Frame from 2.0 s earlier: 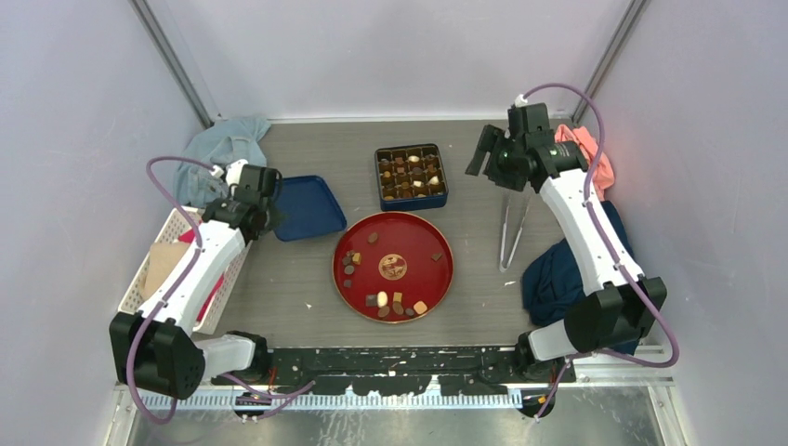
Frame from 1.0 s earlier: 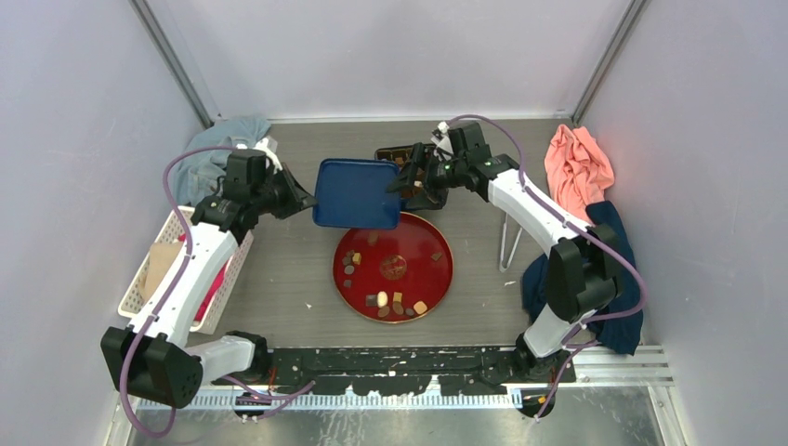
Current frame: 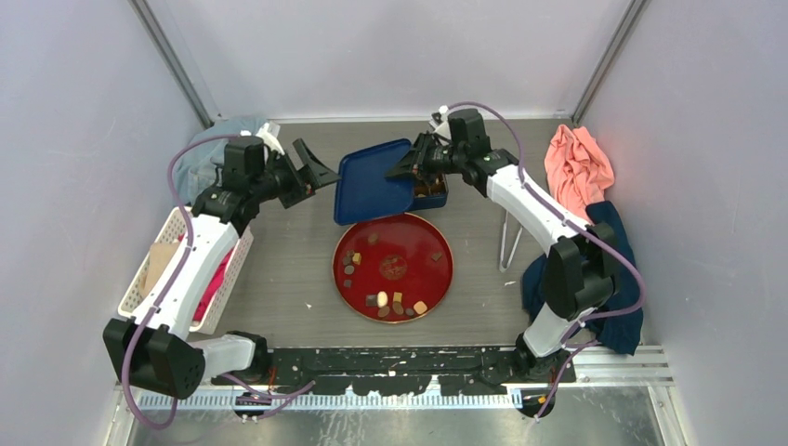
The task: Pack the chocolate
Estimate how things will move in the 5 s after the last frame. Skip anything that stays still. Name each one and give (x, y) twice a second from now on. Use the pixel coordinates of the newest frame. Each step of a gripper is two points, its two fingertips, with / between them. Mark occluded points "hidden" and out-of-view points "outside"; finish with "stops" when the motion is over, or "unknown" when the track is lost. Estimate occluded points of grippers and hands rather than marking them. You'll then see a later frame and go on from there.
blue tin lid: (374, 181) (447, 174) hidden (471, 168) (441, 169) (417, 170) (416, 177) (422, 174) (425, 166) (426, 157) (415, 162)
robot's left gripper: (315, 190)/(338, 176) (325, 153)/(350, 136) (369, 138)/(387, 110) (383, 140)/(398, 108) (399, 149)/(414, 117) (398, 169)/(416, 140) (405, 173)/(415, 155) (410, 160)/(411, 157) (412, 151)/(413, 148) (412, 145)/(414, 143) (404, 147)/(406, 145)
robot's right gripper: (386, 175)/(389, 177) (448, 166)/(452, 165) (474, 164)/(477, 161) (468, 166)/(471, 163) (439, 172)/(442, 169) (422, 173)/(425, 169) (421, 177)/(424, 174) (421, 180)/(424, 176) (426, 188)/(439, 173) (429, 204)/(458, 175) (468, 148)/(512, 139)

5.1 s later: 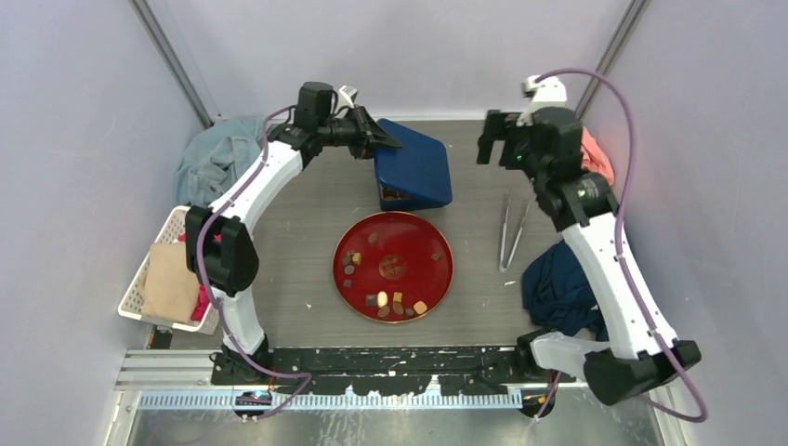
blue tin lid: (414, 163) (408, 150) (412, 142) (418, 140) (423, 138) (426, 131) (403, 156) (402, 158) (408, 162) (408, 163) (411, 167)
robot's left gripper: (400, 148)/(401, 145) (392, 138)/(393, 136) (395, 131)/(395, 129) (399, 135)/(401, 128) (381, 145)/(391, 119) (352, 165)/(368, 140) (342, 182)/(361, 159) (355, 183)/(368, 166) (365, 180)/(374, 169) (372, 178)/(378, 171) (376, 182)/(382, 176)
robot's right gripper: (480, 140)/(522, 140) (454, 144)/(464, 171) (437, 127)/(436, 145) (441, 136)/(441, 142) (454, 125)/(454, 128) (448, 112)/(449, 115) (416, 133)/(417, 135) (417, 140)/(418, 142) (425, 145)/(425, 147) (427, 147)/(427, 149) (431, 156)/(433, 162)

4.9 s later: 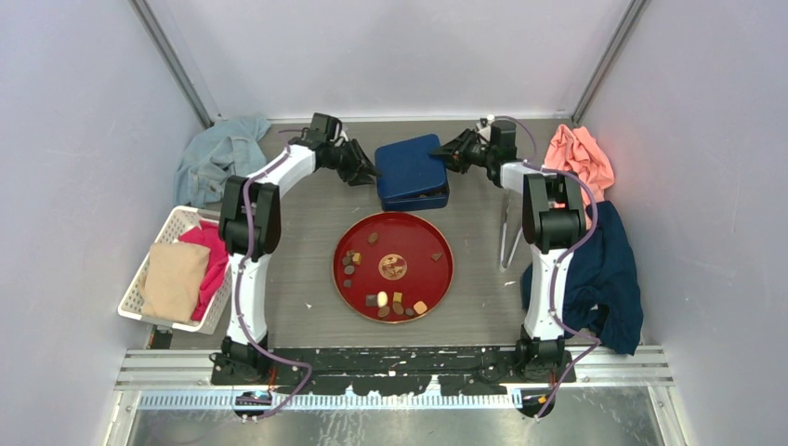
robot's left gripper: (376, 182)/(381, 176) (377, 183)/(383, 177) (379, 184)/(385, 179) (380, 176)/(386, 173) (380, 188)/(386, 184) (382, 195)/(387, 193) (377, 201)/(383, 199) (379, 183)/(387, 180) (390, 186)/(398, 184) stops
robot's right gripper: (430, 153)/(432, 158) (437, 157)/(446, 169) (452, 158)/(466, 172) (441, 152)/(456, 165) (441, 171)/(451, 178) (444, 180)/(451, 185) (451, 185)/(468, 194) (443, 149)/(461, 156) (432, 135)/(449, 144) (416, 138)/(431, 147) (415, 144)/(429, 151)

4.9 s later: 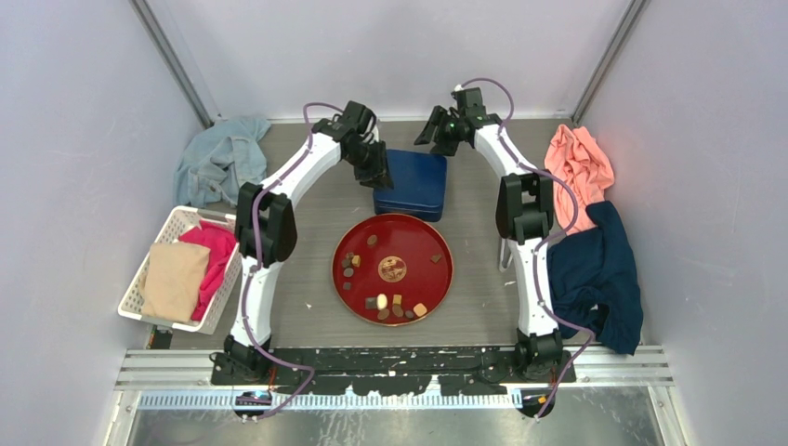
robot's left gripper: (385, 188)/(392, 186) (385, 189)/(392, 187) (379, 205)/(386, 203) (382, 176)/(387, 175) (369, 195)/(370, 194) (360, 184)/(362, 184) (365, 200)/(367, 200) (369, 198)/(370, 198) (375, 153)/(377, 153) (381, 198)/(382, 198) (379, 170)/(380, 169)
robot's right gripper: (414, 144)/(428, 152) (429, 126)/(440, 131) (425, 202)/(427, 203) (424, 159)/(425, 159) (427, 172)/(428, 173) (449, 152)/(451, 153) (456, 165)/(458, 166) (445, 169)/(447, 170) (426, 161)/(428, 162) (403, 195)/(405, 196) (401, 165)/(404, 166)

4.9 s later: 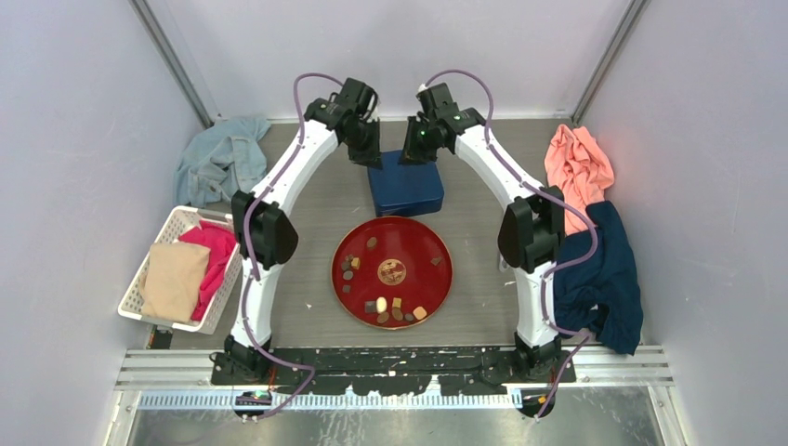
robot's left gripper: (381, 167)/(382, 167) (355, 184)/(370, 178) (372, 189)/(382, 181) (371, 191)/(383, 181) (369, 193)/(378, 186) (369, 194)/(375, 189) (371, 191)/(372, 191) (374, 183)/(375, 182) (374, 188)/(380, 180) (383, 171)/(384, 168) (392, 176)/(392, 173)
robot's right gripper: (399, 163)/(402, 164) (441, 164)/(454, 173) (429, 172)/(442, 185) (430, 174)/(437, 184) (430, 169)/(435, 179) (433, 189)/(436, 194) (434, 197)/(436, 200) (436, 198)/(438, 200) (432, 199)/(438, 205) (432, 201)/(440, 208) (416, 193)/(425, 200)

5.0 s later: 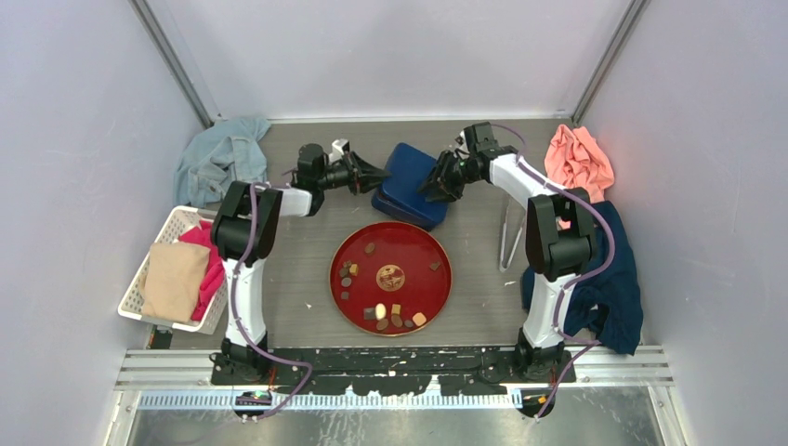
blue tin lid: (414, 181) (417, 189) (421, 197) (422, 199) (422, 189) (421, 185) (423, 178) (421, 182) (423, 196) (429, 210) (430, 212)
blue chocolate tin: (412, 189) (416, 197) (420, 205) (421, 208) (418, 206) stops
robot's left gripper: (392, 179)/(392, 176) (391, 203)/(393, 199) (391, 204)/(393, 199) (391, 205)/(394, 199) (397, 203)/(399, 197) (400, 206)/(402, 201) (401, 200)/(403, 197) (398, 201)/(400, 198) (396, 212)/(399, 210) (385, 220)/(395, 216) (384, 219)/(395, 215)
robot's right gripper: (416, 193)/(425, 200) (415, 192)/(426, 201) (446, 177)/(463, 191) (447, 184)/(461, 201) (443, 179)/(458, 196) (435, 180)/(451, 195) (447, 181)/(455, 188) (448, 184)/(456, 190) (440, 199)/(446, 202) (441, 196)/(452, 201) (469, 183)/(491, 196)

